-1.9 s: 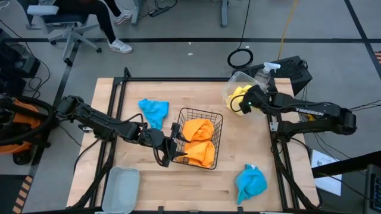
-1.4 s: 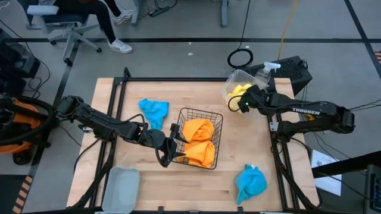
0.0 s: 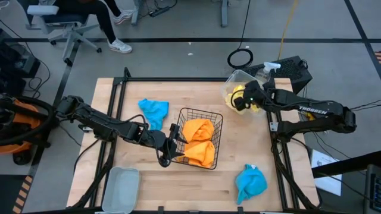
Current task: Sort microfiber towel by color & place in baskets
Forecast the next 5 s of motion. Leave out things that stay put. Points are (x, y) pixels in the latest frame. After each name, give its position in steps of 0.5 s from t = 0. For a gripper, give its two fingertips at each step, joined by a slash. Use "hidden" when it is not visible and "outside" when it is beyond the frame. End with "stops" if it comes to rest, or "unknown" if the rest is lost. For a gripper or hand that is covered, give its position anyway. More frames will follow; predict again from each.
robot's left gripper: (188, 143)/(184, 154) (188, 143)/(184, 154) (188, 143)/(184, 154) (188, 143)/(184, 154) (188, 143)/(184, 154) (188, 143)/(184, 154) (186, 144)/(182, 154) (180, 155)/(176, 166) (172, 156)/(168, 167) (174, 146)/(172, 157) (174, 144)/(172, 154)
robot's right gripper: (244, 92)/(245, 92) (251, 99)/(251, 99) (247, 98)/(254, 95) (254, 101)/(258, 99) (252, 101)/(253, 100) (251, 102)/(256, 99) (224, 125)/(226, 119) (219, 156)/(219, 151) (218, 151)/(218, 151) (216, 142)/(216, 142) (218, 143)/(218, 143)

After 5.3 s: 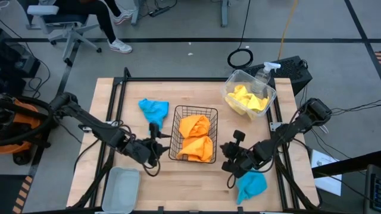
blue microfiber towel: (154, 112) (154, 112) (155, 113) (156, 114) (158, 110) (157, 107) (156, 115) (160, 126) (161, 133) (163, 138) (165, 144)
robot's left gripper: (171, 136)/(170, 147) (158, 113)/(158, 124) (151, 108)/(150, 117) (154, 110)/(154, 119) (155, 115)/(155, 115) (153, 105)/(154, 105) (153, 116)/(153, 117) (159, 133)/(159, 133) (159, 142)/(158, 142) (157, 142)/(153, 153) (151, 142)/(145, 155)
robot's right gripper: (220, 146)/(220, 146) (222, 154)/(222, 154) (222, 155)/(222, 155) (222, 155)/(222, 155) (221, 156)/(221, 156) (205, 153)/(205, 153) (168, 153)/(169, 146) (155, 142)/(156, 133) (157, 136)/(159, 127) (162, 134)/(163, 131) (164, 140)/(164, 138)

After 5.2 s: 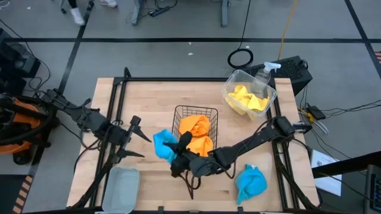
blue microfiber towel: (166, 146) (166, 143) (165, 140) (164, 142) (164, 143) (151, 157) (138, 171) (131, 178) (123, 185) (123, 189) (123, 190)
robot's left gripper: (152, 143)/(145, 157) (165, 136)/(162, 154) (167, 133)/(165, 150) (170, 140)/(168, 151) (167, 144)/(167, 145) (152, 152)/(151, 152) (120, 177)/(120, 178) (115, 189)/(115, 192) (113, 188)/(113, 195) (119, 181)/(119, 191) (118, 185)/(117, 195)
robot's right gripper: (163, 144)/(163, 142) (162, 139)/(162, 136) (163, 141)/(163, 137) (162, 141)/(163, 137) (165, 145)/(167, 135) (179, 153)/(182, 141) (184, 167)/(185, 156) (187, 170)/(188, 161) stops

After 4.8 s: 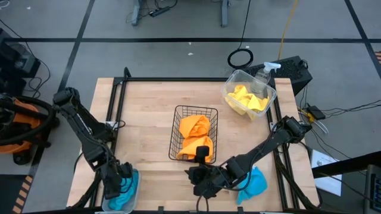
blue microfiber towel with tag: (251, 183) (251, 183) (251, 183) (251, 183) (251, 183) (251, 183) (251, 183) (252, 181) (252, 180) (239, 181) (217, 170)
robot's left gripper: (118, 185)/(117, 195) (114, 179)/(113, 189) (115, 184)/(115, 185) (125, 180)/(125, 180) (124, 179)/(124, 184) (134, 170)/(133, 176) (148, 160)/(148, 167) (151, 158)/(151, 164) (152, 158)/(152, 164) (160, 165)/(158, 172) (173, 165)/(171, 175)
robot's right gripper: (185, 169)/(186, 160) (187, 171)/(188, 162) (190, 170)/(190, 161) (190, 171)/(190, 162) (193, 171)/(194, 162) (218, 180)/(220, 171) (241, 195)/(246, 184) (244, 192)/(252, 179) (247, 186)/(252, 178) (238, 184)/(238, 183) (216, 175)/(216, 174)

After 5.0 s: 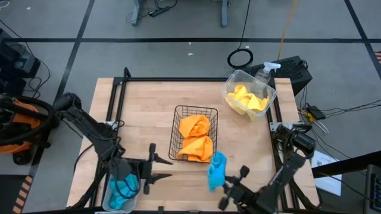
blue microfiber towel with tag: (217, 170) (200, 159) (191, 160) (186, 159) (180, 161) (178, 164) (177, 167) (177, 171) (169, 174) (153, 178) (137, 182)
robot's left gripper: (173, 165)/(171, 175) (185, 158)/(184, 175) (185, 169)/(182, 185) (184, 162)/(183, 176) (184, 163)/(182, 177) (182, 167)/(180, 176) (181, 171)/(179, 177) (181, 172)/(179, 180) (173, 176)/(172, 179) (150, 187)/(148, 190) (130, 188)/(129, 191)
robot's right gripper: (216, 175)/(216, 174) (197, 161)/(198, 160) (189, 164)/(189, 163) (184, 164)/(184, 163) (178, 164)/(178, 163) (176, 170)/(177, 166) (180, 175)/(181, 172) (180, 179)/(180, 171) (182, 183)/(183, 172) (189, 190)/(189, 179) (191, 188)/(191, 177)

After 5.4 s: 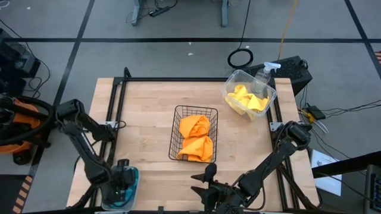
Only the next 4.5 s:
robot's left gripper: (132, 181)/(131, 185) (133, 182)/(133, 187) (131, 189)/(129, 198) (129, 182)/(128, 192) (126, 176)/(126, 187) (123, 173)/(123, 188) (129, 177)/(127, 192) (123, 182)/(123, 183) stops
robot's right gripper: (191, 187)/(191, 176) (192, 185)/(193, 175) (197, 180)/(197, 170) (202, 176)/(203, 166) stops

